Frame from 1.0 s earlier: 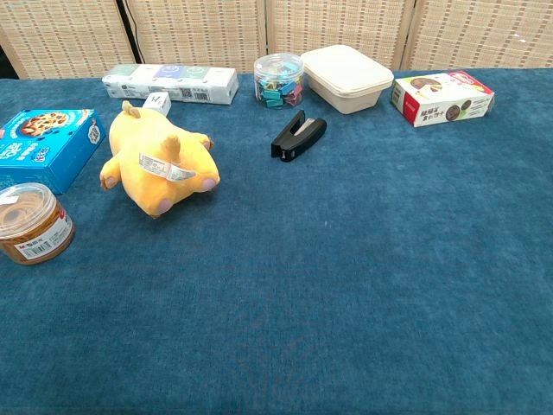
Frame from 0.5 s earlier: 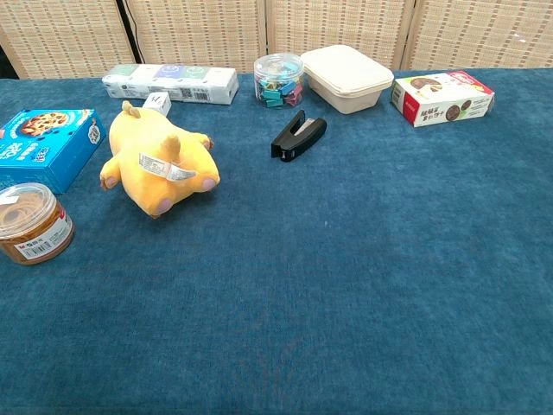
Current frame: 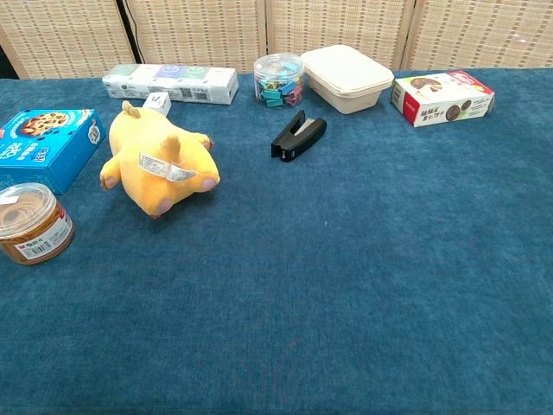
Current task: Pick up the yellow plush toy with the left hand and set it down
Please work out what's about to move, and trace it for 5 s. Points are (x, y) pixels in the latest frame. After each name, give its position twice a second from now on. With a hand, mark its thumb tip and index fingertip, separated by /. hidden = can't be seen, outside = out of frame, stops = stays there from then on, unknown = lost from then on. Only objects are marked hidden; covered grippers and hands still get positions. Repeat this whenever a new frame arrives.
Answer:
yellow plush toy: (158, 159) (158, 159) (160, 162) (167, 165) (177, 163) (173, 162) (155, 157) (148, 145) (153, 140) (166, 157) (168, 160)
left robot hand: outside (104, 92)/(127, 52) (167, 125)/(188, 93) (206, 157)/(232, 120) (232, 196)/(273, 145) (230, 202)/(269, 150) (195, 164)/(217, 125) (177, 134)/(191, 102) (171, 107)/(190, 76) (168, 103)/(193, 73) (183, 131)/(206, 99)

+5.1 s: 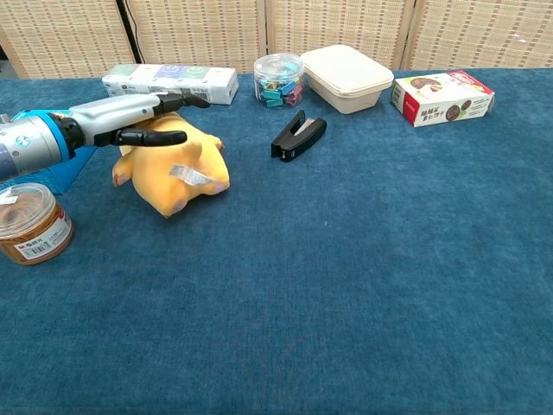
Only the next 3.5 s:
yellow plush toy: (168, 161) (177, 165) (177, 163) (168, 159) (156, 138) (154, 131) (163, 145) (166, 151)
left robot hand: (186, 137)/(208, 105) (193, 180)/(237, 129) (191, 198)/(244, 139) (178, 174)/(212, 127) (157, 136)/(177, 99) (148, 115)/(166, 84) (150, 104)/(175, 70) (77, 79)/(105, 37)

